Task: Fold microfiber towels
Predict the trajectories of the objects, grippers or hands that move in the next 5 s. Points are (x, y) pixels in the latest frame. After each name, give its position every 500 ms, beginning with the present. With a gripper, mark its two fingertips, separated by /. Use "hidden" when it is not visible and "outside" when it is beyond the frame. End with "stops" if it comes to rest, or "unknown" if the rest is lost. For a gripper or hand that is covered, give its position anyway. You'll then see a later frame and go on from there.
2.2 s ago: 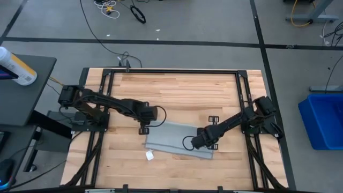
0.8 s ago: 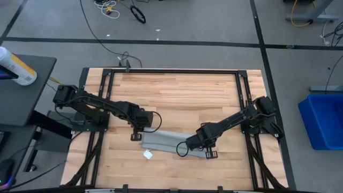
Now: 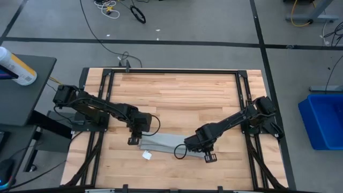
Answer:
robot's left gripper: (141, 138)/(141, 138) (141, 139)/(141, 139) (140, 141)/(140, 141) (140, 141)/(140, 142) (141, 140)/(140, 144) (141, 141)/(139, 146) (142, 139)/(140, 145) (145, 132)/(144, 138) (146, 131)/(144, 137) (147, 130)/(146, 136) (148, 129)/(147, 136)
robot's right gripper: (206, 150)/(206, 150) (209, 152)/(209, 152) (207, 154)/(207, 154) (206, 154)/(206, 154) (207, 156)/(206, 153) (206, 157)/(205, 150) (206, 156)/(205, 147) (207, 147)/(207, 137) (209, 152)/(209, 142) (208, 148)/(210, 137) (206, 153)/(210, 143)

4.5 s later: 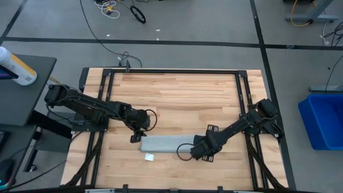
robot's left gripper: (147, 130)/(146, 136) (148, 129)/(147, 136) (149, 133)/(148, 139) (146, 136)/(144, 143) (146, 136)/(144, 142) (146, 136)/(145, 142) (142, 135)/(141, 141) (145, 139)/(145, 145) (145, 148)/(145, 148) stops
robot's right gripper: (208, 148)/(210, 137) (206, 153)/(210, 143) (205, 145)/(213, 139) (215, 143)/(223, 137) (209, 146)/(215, 143) (208, 147)/(214, 145) (207, 147)/(213, 145) (207, 147)/(213, 145) (207, 147)/(213, 145) (206, 147)/(212, 145) (207, 149)/(213, 147)

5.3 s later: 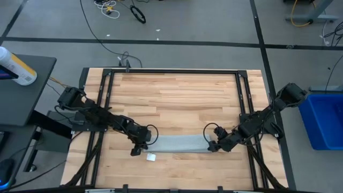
light gray microfiber towel: (177, 144) (177, 144) (177, 144) (177, 143) (177, 143) (177, 142) (176, 142) (173, 142) (168, 143) (164, 143) (161, 143)
robot's right gripper: (208, 149)/(214, 147) (205, 150)/(211, 148) (203, 148)/(209, 147) (203, 148)/(209, 146) (207, 147)/(207, 147) (209, 145)/(209, 145) (206, 144)/(206, 144) (195, 144)/(195, 144) (181, 147)/(181, 147) (167, 146)/(167, 146) (157, 146)/(157, 146)

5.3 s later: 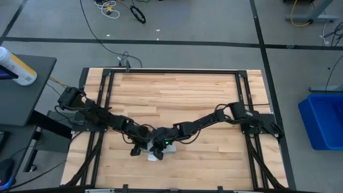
robot's left gripper: (147, 149)/(147, 149) (147, 148)/(147, 148) (147, 148)/(147, 148) (144, 141)/(144, 143) (142, 135)/(142, 140) (146, 137)/(146, 141) (146, 136)/(146, 140) (146, 137)/(146, 141) (145, 136)/(145, 140) (145, 137)/(145, 141) (147, 139)/(147, 143)
robot's right gripper: (149, 150)/(149, 150) (148, 146)/(148, 146) (147, 150)/(149, 144) (147, 152)/(149, 145) (147, 150)/(149, 144) (150, 147)/(152, 140) (160, 146)/(161, 145) (167, 146)/(167, 146) (162, 143)/(164, 139) (178, 154)/(183, 148) (175, 153)/(181, 150)

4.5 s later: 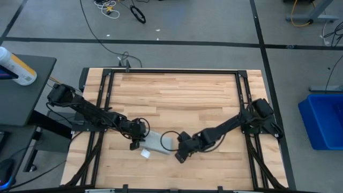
robot's left gripper: (145, 137)/(145, 141) (147, 139)/(147, 143) (147, 141)/(147, 144) (148, 143)/(148, 146) stops
robot's right gripper: (178, 154)/(183, 148) (175, 153)/(181, 150) (170, 147)/(176, 145) (171, 148)/(177, 147) (163, 142)/(168, 140) (176, 148)/(182, 146) (176, 152)/(182, 149) (167, 151)/(173, 150) (168, 150)/(169, 149) (167, 152)/(167, 152) (160, 150)/(160, 150)

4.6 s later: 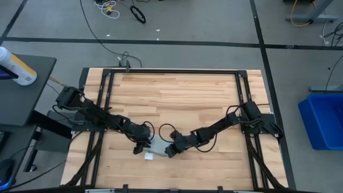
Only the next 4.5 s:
robot's left gripper: (150, 144)/(150, 148) (150, 144)/(150, 148) (149, 146)/(149, 149) (151, 147)/(151, 148) (154, 151)/(154, 151) (157, 150)/(157, 150) (156, 149)/(156, 149) (158, 151)/(158, 151) stops
robot's right gripper: (165, 151)/(166, 151) (158, 150)/(158, 150) (168, 151)/(168, 151) (168, 151)/(168, 151) (167, 151)/(167, 151) (166, 152)/(166, 151) (166, 152)/(166, 152) (163, 152)/(164, 152) (159, 150)/(159, 150) (157, 151)/(157, 151)

